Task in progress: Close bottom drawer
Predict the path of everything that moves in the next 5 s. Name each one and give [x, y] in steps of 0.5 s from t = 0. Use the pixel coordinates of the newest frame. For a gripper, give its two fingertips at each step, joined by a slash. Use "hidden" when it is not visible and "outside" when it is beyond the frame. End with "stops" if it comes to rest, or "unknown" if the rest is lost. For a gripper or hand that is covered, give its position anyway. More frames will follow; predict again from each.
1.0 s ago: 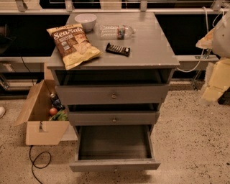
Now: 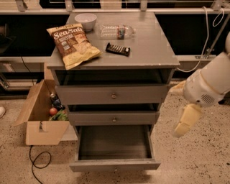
robot gripper with yellow fingers: [175, 135]/[170, 90] [157, 152]/[153, 112] [154, 156]/[151, 117] [150, 160]/[149, 123] [144, 167]/[144, 134] [142, 172]/[142, 146] [141, 172]/[140, 154] [140, 171]/[140, 160] [140, 169]/[139, 166] [143, 168]/[141, 165] [144, 170]/[142, 167]

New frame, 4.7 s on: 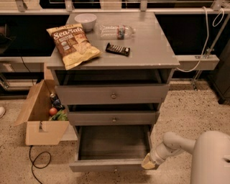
gray wooden drawer: [115, 147] [115, 147] [115, 147] [115, 146] [115, 144] [115, 141] [115, 138] [115, 135] [115, 134] [115, 132] [115, 130]
robot gripper with yellow fingers: [143, 168]/[142, 165] [144, 171]/[143, 168] [145, 173]/[143, 170] [144, 173]/[142, 170] [140, 169]/[139, 166] [136, 164]/[136, 161] [132, 158]/[132, 155] [130, 154]/[130, 151] [130, 153]/[130, 150] [130, 151]/[130, 148] [129, 148]/[129, 145]

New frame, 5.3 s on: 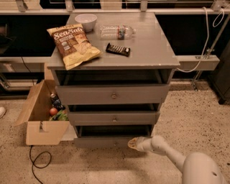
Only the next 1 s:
robot gripper with yellow fingers: [128, 146]/[128, 143] [129, 143]/[129, 140] [129, 141]/[129, 138]

